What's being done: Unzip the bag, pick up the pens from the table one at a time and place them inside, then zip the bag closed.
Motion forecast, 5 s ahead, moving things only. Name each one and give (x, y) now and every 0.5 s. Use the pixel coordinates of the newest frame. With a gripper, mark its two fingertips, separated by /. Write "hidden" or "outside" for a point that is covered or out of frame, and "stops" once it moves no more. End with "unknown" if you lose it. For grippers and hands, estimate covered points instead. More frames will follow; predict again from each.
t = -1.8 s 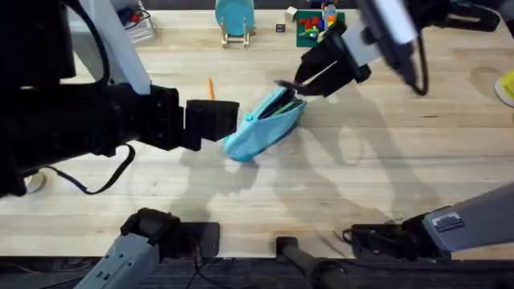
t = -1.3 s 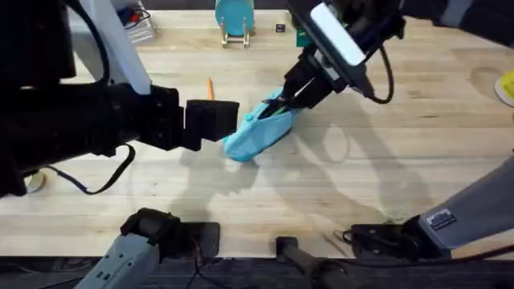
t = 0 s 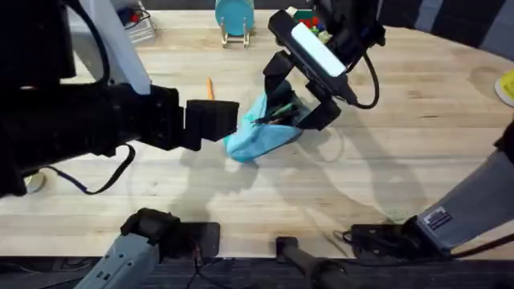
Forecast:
robot's left gripper: (179, 98)/(227, 108) (179, 98)/(227, 108) (179, 98)/(227, 108) (179, 98)/(227, 108) (179, 98)/(227, 108) (179, 98)/(227, 108) (179, 100)/(226, 109) (178, 83)/(225, 85) (172, 70)/(212, 64) (179, 67)/(217, 63) (189, 85)/(223, 81)
robot's right gripper: (297, 126)/(269, 98) (290, 126)/(263, 96) (276, 125)/(250, 88) (274, 102)/(253, 54) (270, 40)/(276, 1) (283, 31)/(307, 13) (285, 34)/(310, 18) (286, 35)/(311, 19) outside outside outside

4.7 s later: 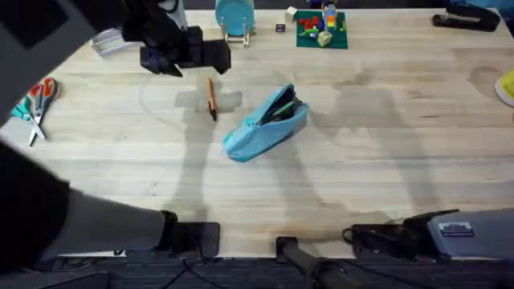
orange pen: (211, 99) (211, 99) (211, 99) (208, 100) (206, 100) (206, 84) (228, 49) (253, 43) (273, 61) (284, 78) (283, 95)
robot's left gripper: (183, 73)/(219, 69) (189, 89)/(221, 86) (191, 94)/(223, 92) (204, 93)/(211, 93) (208, 92)/(208, 92) (206, 79)/(206, 79) (228, 34)/(228, 34) (277, 17)/(277, 17) (299, 48)/(299, 48) (296, 69)/(296, 69) (295, 93)/(295, 93)

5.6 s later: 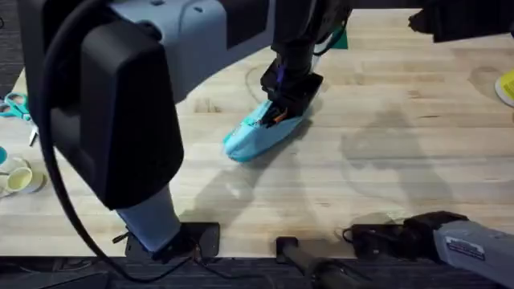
robot's left gripper: (288, 112)/(288, 112) (280, 105)/(281, 105) (277, 111)/(277, 111) (266, 111)/(281, 122) (255, 106)/(286, 126) (253, 94)/(287, 116) (215, 63)/(260, 82) (185, 80)/(235, 101) (126, 104)/(188, 121) (134, 99)/(191, 132) (159, 114)/(188, 175)
robot's right gripper: (415, 14)/outside (415, 13)/outside (415, 12)/outside (415, 12)/outside (404, 23)/outside (404, 21)/outside (404, 17)/outside (403, 14)/outside (386, 21)/outside stops

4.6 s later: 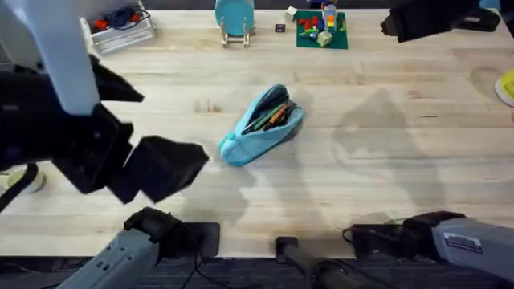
robot's left gripper: (144, 98)/(195, 140) (158, 112)/(186, 174) (167, 119)/(192, 167) (167, 113)/(194, 154) stops
robot's right gripper: (386, 21)/outside (386, 19)/outside (386, 17)/outside (385, 17)/outside (368, 19)/outside (325, 66)/(350, 29) (287, 78)/(308, 46) (278, 98)/(296, 66) (254, 125)/(261, 81) (242, 134)/(246, 92) (229, 141)/(233, 99)

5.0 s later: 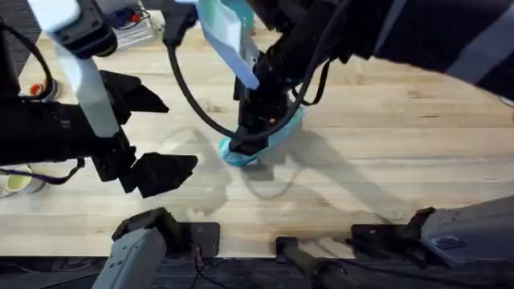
robot's right gripper: (229, 141)/(233, 99) (226, 146)/(232, 107) (226, 151)/(233, 114) (230, 149)/(235, 124) (232, 143)/(234, 133) (232, 138)/(232, 136) (232, 137)/(232, 137) (233, 134)/(233, 134) (234, 125)/(234, 125) (236, 113)/(236, 112) (236, 110)/(236, 110)

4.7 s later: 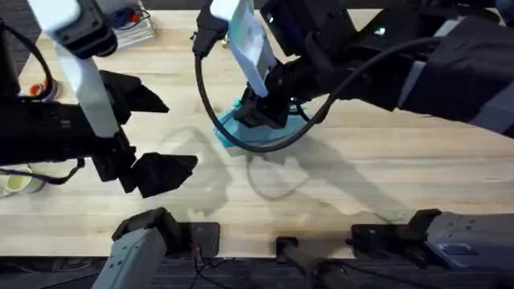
robot's left gripper: (169, 111)/(195, 154) (169, 111)/(195, 154) (169, 111)/(195, 154) (169, 111)/(195, 154) (169, 111)/(195, 154) (169, 109)/(195, 152) (179, 111)/(191, 161) (179, 113)/(182, 155) stops
robot's right gripper: (236, 110)/(236, 110) (235, 112)/(236, 109) (228, 129)/(245, 90) (229, 110)/(264, 79) (240, 130)/(286, 109) (243, 127)/(292, 116) (244, 128)/(293, 117) (225, 164)/(275, 145) (217, 176)/(267, 158) (205, 170)/(252, 158) (203, 159)/(247, 149)

